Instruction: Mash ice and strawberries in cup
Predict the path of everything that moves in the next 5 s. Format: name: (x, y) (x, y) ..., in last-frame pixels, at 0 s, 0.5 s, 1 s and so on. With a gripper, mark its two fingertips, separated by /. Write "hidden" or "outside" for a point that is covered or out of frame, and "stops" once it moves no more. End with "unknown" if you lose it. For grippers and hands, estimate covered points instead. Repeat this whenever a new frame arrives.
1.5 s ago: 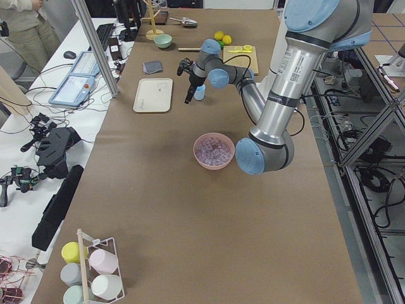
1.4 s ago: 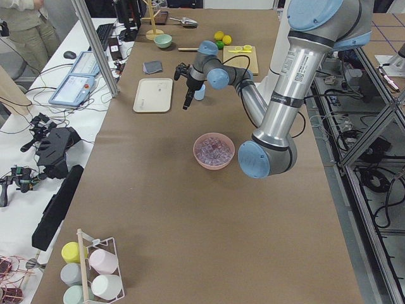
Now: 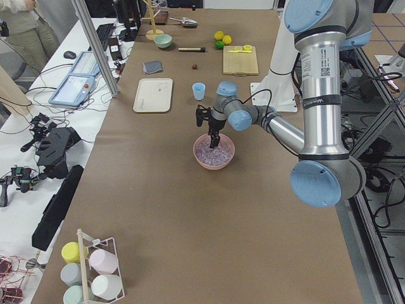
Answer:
clear ice cube: (216, 155) (216, 155) (216, 155) (216, 155) (216, 155) (217, 154) (217, 154) (209, 134) (201, 112) (194, 92) (196, 91)
robot's left gripper: (211, 148)/(210, 136) (214, 151)/(213, 141) (214, 155)/(213, 145) (214, 157)/(213, 149) (214, 157)/(214, 150) (215, 157)/(215, 150) (216, 155)/(216, 151) (213, 144)/(212, 140) (196, 113)/(196, 108) (194, 91)/(194, 87) (193, 85)/(194, 81)

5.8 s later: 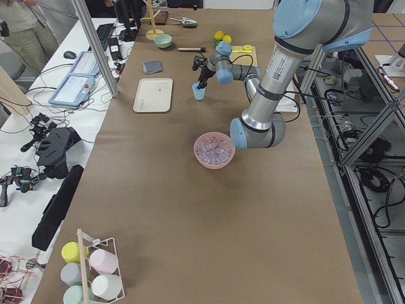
robot's left gripper: (198, 88)/(199, 81) (194, 85)/(197, 73) (174, 96)/(178, 84) (160, 107)/(163, 95) (155, 119)/(159, 107) (154, 119)/(158, 107) (154, 119)/(158, 107) (155, 118)/(158, 106) (154, 118)/(157, 105) (149, 125)/(153, 111) (150, 142)/(153, 127)
robot's right gripper: (195, 11)/(195, 7) (191, 16)/(191, 11) (192, 41)/(191, 35) (196, 56)/(195, 49) (197, 64)/(196, 57) (198, 68)/(196, 61) (196, 70)/(195, 63) (196, 71)/(195, 64) (194, 69)/(193, 66) (186, 65)/(186, 63) (189, 75)/(189, 73)

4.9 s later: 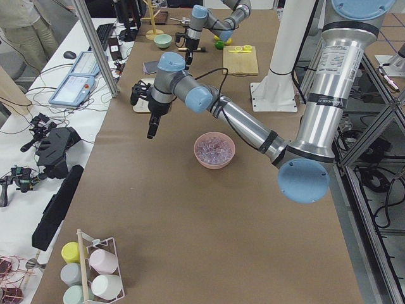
red strawberry: (187, 68) (195, 81) hidden hidden hidden hidden hidden hidden hidden hidden hidden
robot's left gripper: (150, 138)/(153, 123) (151, 148)/(154, 132) (152, 148)/(155, 132) (151, 149)/(155, 132) (150, 149)/(155, 133) (149, 147)/(155, 132) stops
robot's right gripper: (187, 71)/(186, 69) (197, 85)/(196, 82) (201, 89)/(200, 86) (197, 83)/(195, 76) (184, 55)/(183, 48) (183, 40)/(183, 33) (182, 45)/(182, 38) (184, 51)/(184, 44) (185, 52)/(185, 45) (185, 52)/(185, 48) (180, 49)/(180, 47)

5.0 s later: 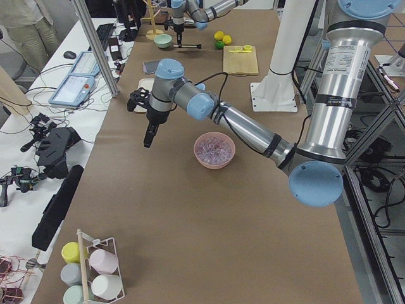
metal muddler with black tip: (187, 46) (183, 39) (178, 32) (180, 42) (183, 52) (186, 59) (188, 67) (190, 72) (192, 75) (194, 78) (190, 73)
robot's left gripper: (147, 147)/(153, 132) (150, 155)/(156, 139) (158, 176)/(161, 159) (161, 183)/(163, 165) (163, 189)/(164, 171) (165, 195)/(165, 176) (166, 196)/(166, 177) stops
robot's right gripper: (180, 49)/(181, 47) (169, 36)/(169, 34) (170, 31)/(169, 30) (173, 38)/(171, 37) (183, 51)/(180, 51) (190, 61)/(187, 61) (187, 63)/(184, 63) (188, 68)/(185, 68) (191, 75)/(188, 74) (189, 75)/(186, 74) (182, 64)/(178, 64)

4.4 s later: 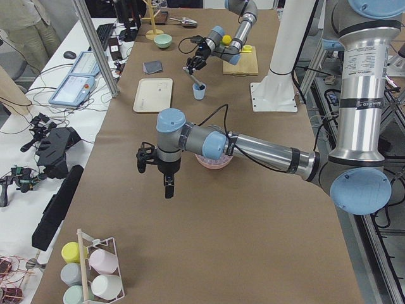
metal muddler with black tip: (194, 79) (190, 74) (186, 70) (188, 75) (189, 78) (186, 76) (179, 71) (168, 62) (168, 48) (176, 43) (186, 42)
robot's left gripper: (168, 197)/(168, 178) (168, 197)/(168, 178) (168, 199)/(167, 180) (168, 201)/(167, 182) (168, 202)/(167, 183) (168, 202)/(167, 183) (167, 203)/(166, 184) (166, 201)/(166, 182) (161, 195)/(161, 176) (157, 184)/(159, 165) (157, 177)/(160, 159)
robot's right gripper: (190, 75)/(187, 74) (182, 65)/(179, 65) (182, 66)/(179, 65) (185, 73)/(182, 72) (185, 76)/(182, 75) (184, 77)/(181, 76) (175, 64)/(172, 63) (161, 60)/(159, 58) (159, 51)/(158, 50) (170, 42)/(171, 40) (180, 44)/(181, 42)

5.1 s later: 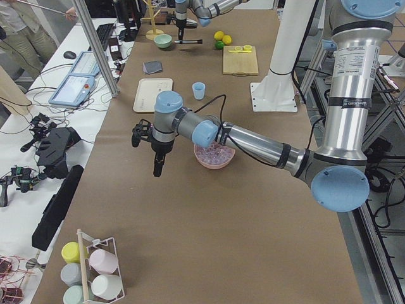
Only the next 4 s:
metal muddler with black tip: (189, 42) (191, 44) (193, 46) stops
robot's left gripper: (157, 176)/(161, 159) (158, 175)/(162, 157) (158, 174)/(162, 157) (158, 174)/(162, 157) (155, 185)/(161, 167) (169, 215)/(174, 193) (192, 235)/(194, 211) stops
robot's right gripper: (181, 45)/(182, 43) (186, 47)/(186, 45) (187, 50)/(188, 47) (186, 44)/(187, 37) (191, 18)/(191, 11) (202, 3)/outside outside stops

